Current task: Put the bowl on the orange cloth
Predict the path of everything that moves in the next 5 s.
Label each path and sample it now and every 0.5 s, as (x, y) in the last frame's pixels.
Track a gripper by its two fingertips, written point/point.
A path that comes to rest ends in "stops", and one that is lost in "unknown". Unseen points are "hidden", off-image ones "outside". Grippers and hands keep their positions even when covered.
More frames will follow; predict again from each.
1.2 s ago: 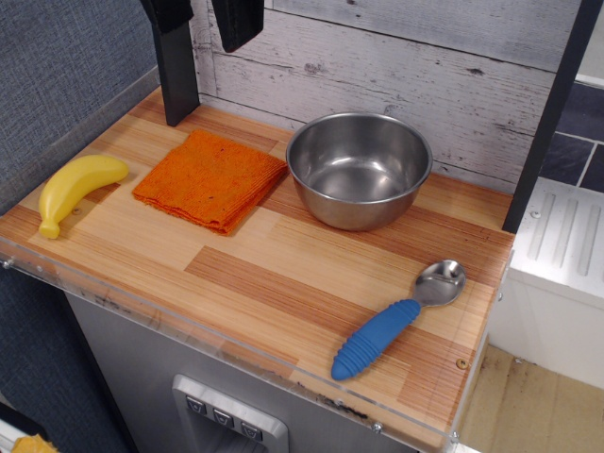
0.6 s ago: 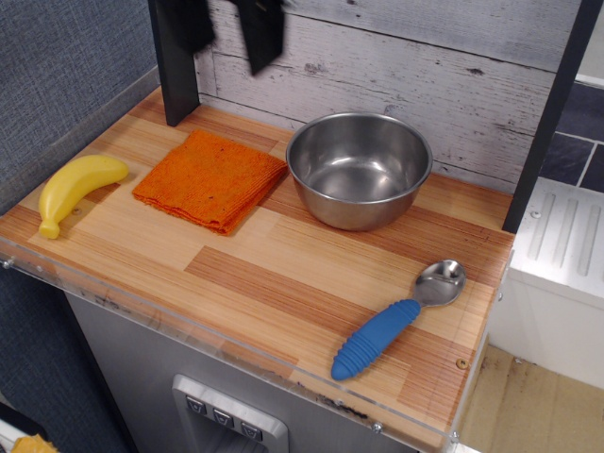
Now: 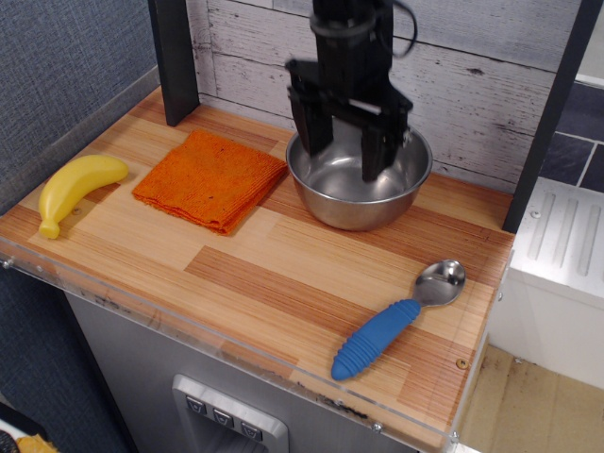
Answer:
steel bowl: (359, 170) (357, 170) (356, 171) (360, 164) (368, 152) (354, 138) (253, 118) (188, 111) (165, 116) (172, 126) (188, 143)
black robot gripper: (318, 152)/(373, 178) (354, 171)/(410, 199) (374, 193)/(427, 222) (375, 182)/(416, 205) (380, 141)/(402, 154) (362, 104)/(371, 109) (256, 84)/(265, 88) (190, 75)/(198, 80) (165, 78)/(173, 84) (178, 92)/(185, 97) (194, 106)/(207, 111)

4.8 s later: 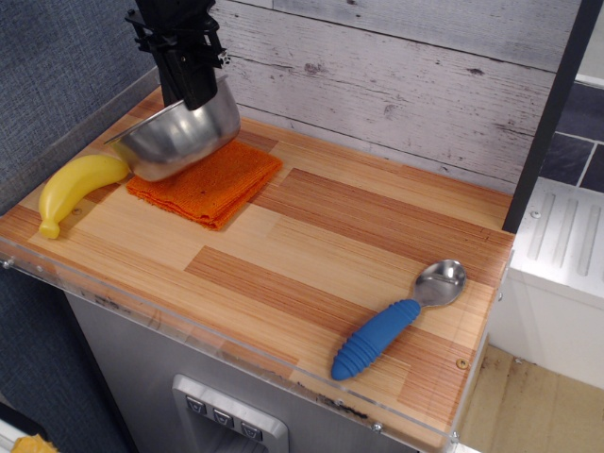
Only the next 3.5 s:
steel bowl: (178, 131) (197, 156) stops
black robot gripper: (191, 101)/(198, 107) (202, 107)/(225, 113) (224, 88)/(269, 104) (262, 70)/(323, 94) (239, 107)/(301, 130) (225, 129)/(285, 152) stops

